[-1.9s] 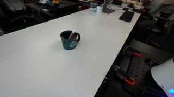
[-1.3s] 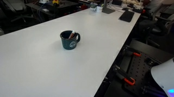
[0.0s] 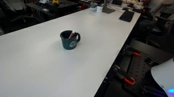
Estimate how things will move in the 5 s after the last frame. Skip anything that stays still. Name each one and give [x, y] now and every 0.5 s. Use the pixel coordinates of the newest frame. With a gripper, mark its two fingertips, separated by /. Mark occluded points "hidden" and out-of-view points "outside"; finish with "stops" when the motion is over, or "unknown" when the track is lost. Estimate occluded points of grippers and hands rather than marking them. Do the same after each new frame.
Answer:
gripper: outside outside outside outside outside [72, 1]/[77, 2] [71, 6]/[77, 7] [71, 10]/[76, 12] [68, 17]/[73, 19] [67, 16]/[72, 18] [68, 22]/[73, 24]

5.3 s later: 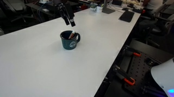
gripper: [68, 25]/[73, 26] [70, 28]/[75, 29] [73, 29]/[77, 29] [74, 30]/[78, 31] [74, 31]/[78, 31] [75, 31]/[77, 32] [76, 32]/[76, 32] [75, 32]/[77, 32] [71, 29]/[75, 28] [69, 29]/[72, 28] [69, 29]/[72, 29]

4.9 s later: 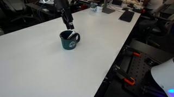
gripper: [69, 29]/[73, 29] [66, 32]/[69, 32] [66, 32]/[68, 33] [66, 28]/[68, 30] [63, 27]/[67, 27] [63, 29]/[68, 29] [64, 30]/[70, 30] [69, 34]/[74, 34] [70, 37]/[75, 36] [71, 38]/[74, 38] [70, 39]/[74, 39]

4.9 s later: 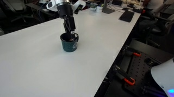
dark green mug: [69, 42] [69, 42] [70, 43] [70, 42] [71, 40] [71, 40] stops
brown and white marker: [70, 41] [70, 41] [70, 41] [70, 40] [70, 39] [72, 37] [72, 37] [71, 37] [72, 36] stops
gripper: [71, 39]/[74, 38] [71, 39]/[73, 39] [72, 40]/[72, 40] [71, 39]/[74, 39] [70, 36]/[75, 36] [69, 34]/[74, 33] [69, 32]/[73, 31] [73, 33]/[77, 33] [74, 31]/[78, 30] [73, 27]/[78, 26] [77, 26]/[82, 26]

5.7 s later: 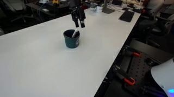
gripper: [78, 27]/[83, 27] [75, 30]/[81, 31] [75, 30]/[79, 31] [74, 29]/[79, 30] [72, 29]/[78, 30] [72, 30]/[77, 31] [71, 30]/[77, 31] [70, 32]/[77, 32] [72, 33]/[78, 34] [73, 34]/[79, 34] [74, 34]/[80, 34]

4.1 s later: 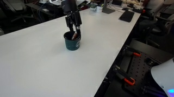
gripper: [72, 33]/[79, 34] [73, 34]/[79, 34] [74, 34]/[80, 35] [75, 36]/[81, 36] [77, 37]/[80, 38] [78, 38]/[80, 38] [77, 38]/[81, 38] [76, 36]/[82, 36] [77, 38]/[81, 38] [78, 38]/[80, 39] [76, 37]/[81, 37]

